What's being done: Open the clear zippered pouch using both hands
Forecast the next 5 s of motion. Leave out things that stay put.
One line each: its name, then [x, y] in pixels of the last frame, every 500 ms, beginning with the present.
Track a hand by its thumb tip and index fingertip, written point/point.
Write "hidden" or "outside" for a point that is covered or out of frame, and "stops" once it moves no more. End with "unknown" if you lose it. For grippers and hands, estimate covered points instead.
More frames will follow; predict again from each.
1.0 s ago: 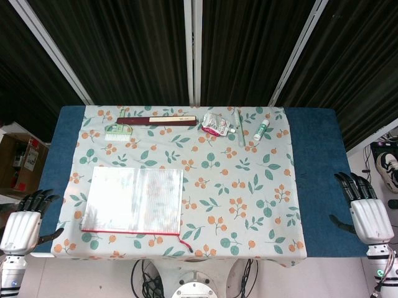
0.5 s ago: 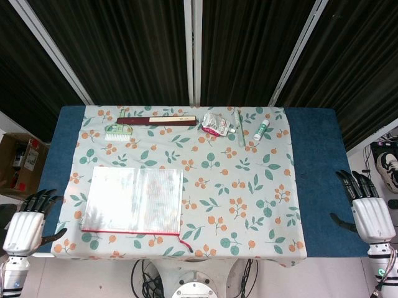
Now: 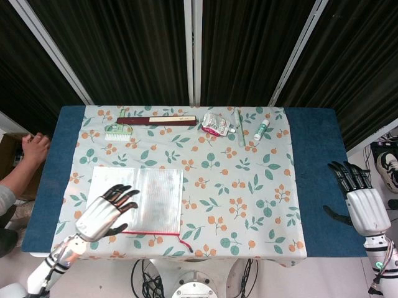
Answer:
clear pouch with red zipper: [134, 200] [134, 200] [134, 200] [134, 200] [134, 200] [134, 200] [134, 198] [130, 194] stops
left robot hand: [127, 225]/[137, 206] [173, 242]/[186, 230] [181, 245]/[194, 232] [182, 248]/[192, 234] [185, 247]/[193, 236] [185, 244]/[190, 236] [179, 230]/[181, 226] [167, 219]/[169, 214] [160, 213]/[162, 207] [158, 211]/[159, 206] [154, 210]/[154, 205]
right robot hand: [323, 206]/[328, 164] [322, 208]/[325, 166] [323, 209]/[327, 168] [324, 209]/[328, 168] [324, 210]/[328, 168] [321, 210]/[324, 168] [296, 206]/[291, 166] [236, 203]/[217, 171] [188, 202]/[169, 182] [167, 204]/[155, 193] [161, 199]/[158, 196]
human hand: [29, 135]/[39, 133] [26, 175]/[35, 180] outside outside outside outside outside outside outside outside outside

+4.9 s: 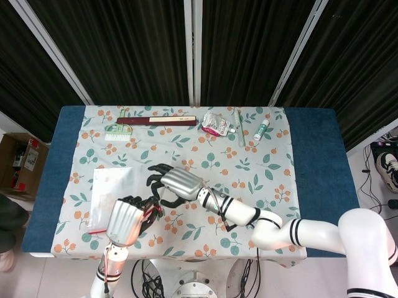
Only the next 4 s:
clear pouch with red zipper: [128, 192] [132, 189] [140, 185] [155, 179] [171, 175] [177, 172] [179, 181] [188, 185] [193, 186]
left robot hand: [156, 210]/[156, 206] [148, 210]/[149, 205] [142, 211]/[143, 205] [141, 212]/[142, 207] [137, 210]/[138, 205] [132, 208]/[132, 203] [127, 210]/[127, 185] [108, 202]/[102, 170] [80, 201]/[68, 168]
right robot hand: [161, 202]/[158, 199] [159, 190]/[157, 187] [163, 180]/[161, 178] [181, 176]/[179, 173] [201, 171]/[199, 168] [208, 166]/[206, 163] [203, 185]/[201, 183] [218, 205]/[214, 202] [260, 211]/[245, 183]

